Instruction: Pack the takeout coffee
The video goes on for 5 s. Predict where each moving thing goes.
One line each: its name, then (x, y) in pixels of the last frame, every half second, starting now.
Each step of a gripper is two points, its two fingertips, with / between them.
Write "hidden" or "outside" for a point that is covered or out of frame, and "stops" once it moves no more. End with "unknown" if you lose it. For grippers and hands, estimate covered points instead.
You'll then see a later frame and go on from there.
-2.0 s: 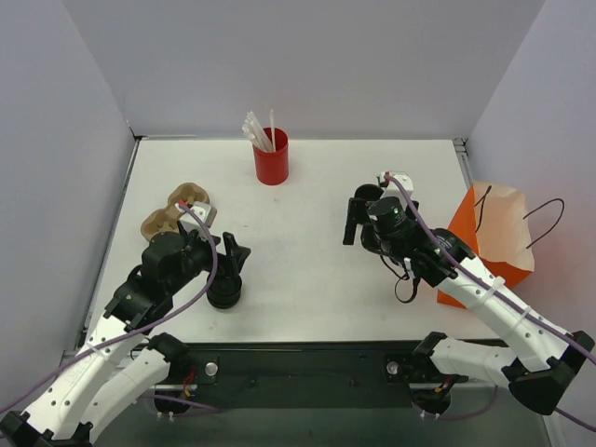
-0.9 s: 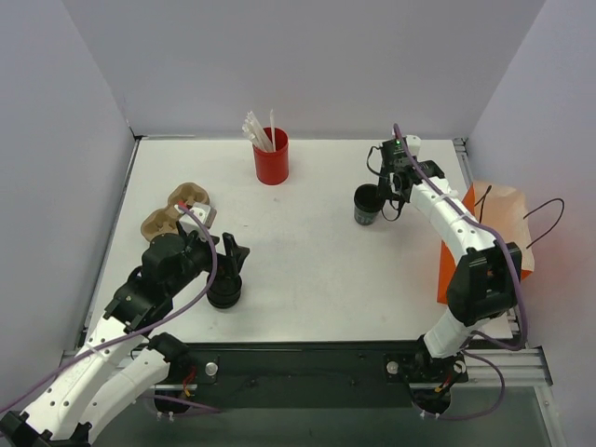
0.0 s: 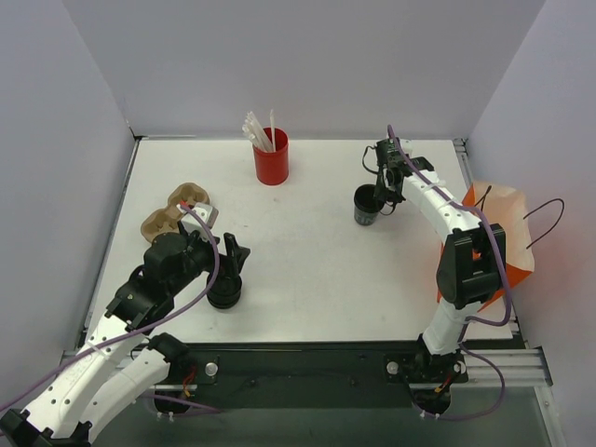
smoky translucent cup: (368, 203) (368, 203) (368, 203) (368, 203) (368, 203) (368, 202) (370, 201) (373, 196) (374, 175) (329, 230) (312, 255)
robot's left gripper: (219, 239)/(249, 249) (219, 239)/(249, 249) (219, 239)/(249, 249) (220, 239)/(249, 249) (220, 239)/(249, 250) (220, 239)/(250, 250) (220, 239)/(250, 250) (220, 239)/(250, 250) (219, 239)/(249, 249) (213, 237)/(244, 246) (191, 261)/(223, 255)
robot's right gripper: (384, 198)/(388, 199) (384, 198)/(388, 198) (384, 201)/(387, 202) (384, 201)/(387, 202) (385, 198)/(386, 198) (385, 198)/(386, 198) (386, 195)/(386, 195) (389, 191)/(389, 191) (393, 172)/(393, 172) (341, 216)/(341, 216) (325, 250)/(325, 250)

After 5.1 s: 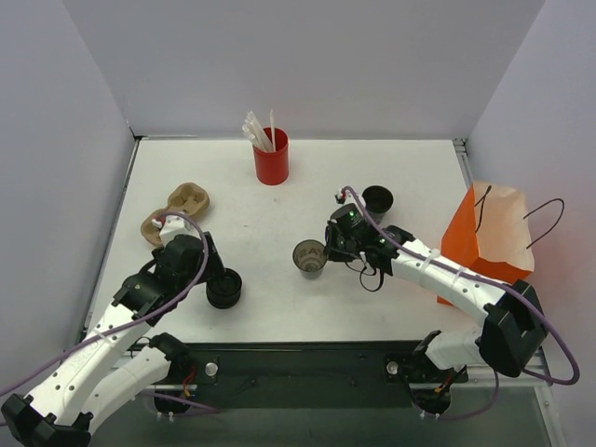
black cup lid: (224, 283) (224, 283) (224, 283) (226, 282) (227, 278) (236, 269) (263, 264) (281, 267) (280, 264) (287, 252) (306, 232)
robot's left gripper: (189, 269)/(219, 259) (190, 281)/(216, 268) (196, 281)/(214, 273) (202, 282)/(214, 277) (207, 282)/(212, 281) (210, 270)/(214, 269) (253, 259)/(256, 258) (276, 268)/(277, 266) (278, 268)/(279, 266) (276, 270)/(280, 263) (235, 242)/(261, 236)
robot's right gripper: (326, 253)/(326, 253) (325, 254)/(330, 254) (329, 249)/(334, 249) (336, 246)/(342, 246) (339, 245)/(344, 246) (327, 248)/(333, 248) (295, 259)/(306, 244) (298, 259)/(306, 243) (289, 266)/(294, 252) (293, 250)/(293, 250) (329, 220)/(330, 220)

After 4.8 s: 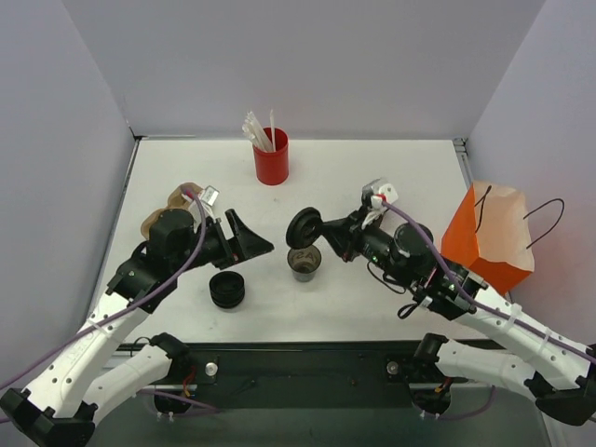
black cup lid: (304, 228) (311, 239) (307, 247) (305, 251) (305, 253) (305, 254) (304, 255) (303, 255) (301, 255) (301, 255) (294, 259)
robot's left gripper: (253, 253)/(273, 245) (205, 250)/(238, 250) (194, 250)/(228, 252) (193, 250)/(227, 252) (194, 250)/(228, 253) (194, 251)/(228, 254) (194, 251)/(228, 254) (195, 251)/(228, 254) (206, 254)/(237, 258) (234, 252)/(261, 254) (245, 256)/(269, 256)
robot's right gripper: (319, 226)/(319, 226) (326, 237)/(326, 237) (321, 244)/(321, 244) (315, 248)/(316, 248) (314, 249)/(314, 249) (317, 250)/(317, 250) (316, 252)/(317, 252) (311, 251)/(321, 248) (310, 245)/(326, 241) (303, 249)/(319, 245) (300, 258)/(308, 256)

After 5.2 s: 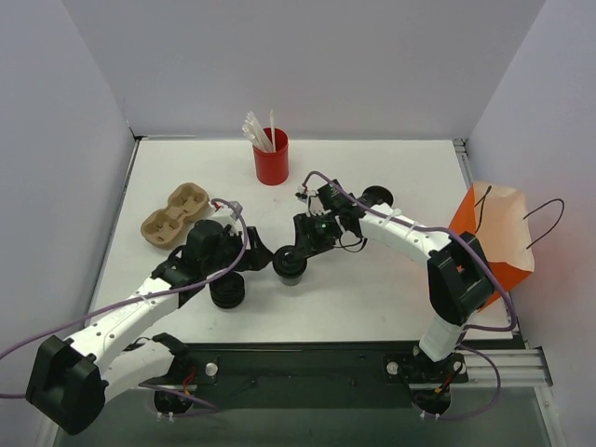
robot's left gripper: (251, 254)/(274, 255) (263, 258)/(283, 259) (274, 254)/(286, 256) (274, 255)/(286, 256) (273, 255)/(284, 256) (273, 255)/(283, 255) (276, 253)/(286, 253) (279, 251)/(289, 252) (279, 251)/(289, 252) (281, 250)/(291, 251) (280, 252)/(294, 254)
robot's right gripper: (295, 260)/(302, 258) (292, 261)/(298, 260) (293, 259)/(300, 257) (295, 253)/(304, 252) (298, 259)/(303, 259) (298, 258)/(304, 258) (309, 248)/(315, 249) (309, 249)/(314, 250) (307, 248)/(317, 249) (301, 252)/(312, 252) (301, 254)/(307, 254)

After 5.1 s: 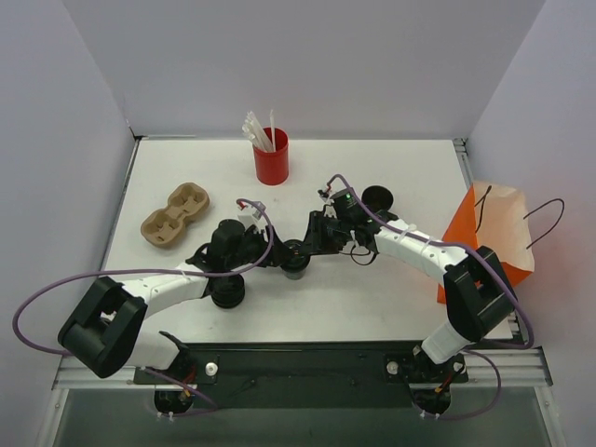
robot's left gripper: (280, 252)/(294, 254) (287, 249)/(299, 250) (289, 247)/(300, 249) (291, 246)/(301, 248) (290, 247)/(300, 249) (289, 246)/(298, 247) (289, 247)/(299, 248) (286, 246)/(298, 247) (271, 249)/(287, 250) (271, 250)/(287, 252) (280, 247)/(293, 249)
robot's right gripper: (300, 253)/(307, 254) (304, 252)/(314, 253) (318, 238)/(325, 239) (317, 249)/(321, 250) (317, 251)/(319, 251) (316, 241)/(327, 243) (305, 252)/(318, 253) (303, 250)/(310, 251) (300, 249)/(306, 249) (296, 249)/(301, 247) (297, 245)/(302, 244)

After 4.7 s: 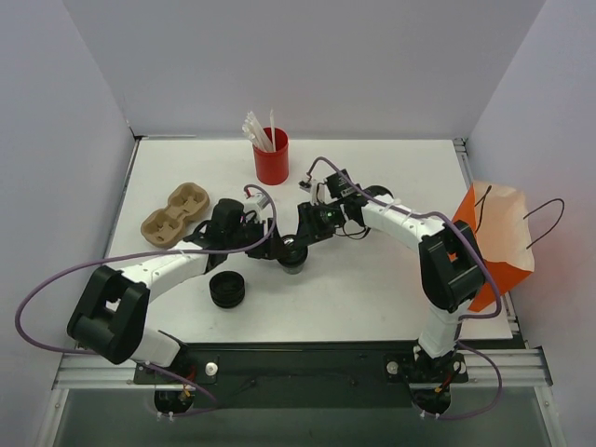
smoky translucent cup: (292, 255) (295, 250) (300, 245) (301, 243) (301, 241) (301, 241) (297, 240) (293, 243) stops
black cup lid: (292, 249) (295, 244) (300, 239) (301, 236) (301, 235) (301, 236) (297, 235) (292, 237) stops
robot's left gripper: (276, 250)/(290, 252) (281, 246)/(293, 247) (284, 240)/(296, 241) (285, 240)/(296, 240) (287, 239)/(298, 239) (282, 240)/(297, 240) (278, 237)/(293, 238) stops
robot's right gripper: (295, 248)/(300, 246) (296, 244)/(304, 242) (301, 235)/(314, 234) (312, 234)/(325, 238) (306, 234)/(314, 237) (304, 236)/(311, 236) (300, 233)/(305, 232) (296, 234)/(301, 234) (293, 238)/(298, 237) (292, 236)/(303, 236) (307, 230)/(315, 232)

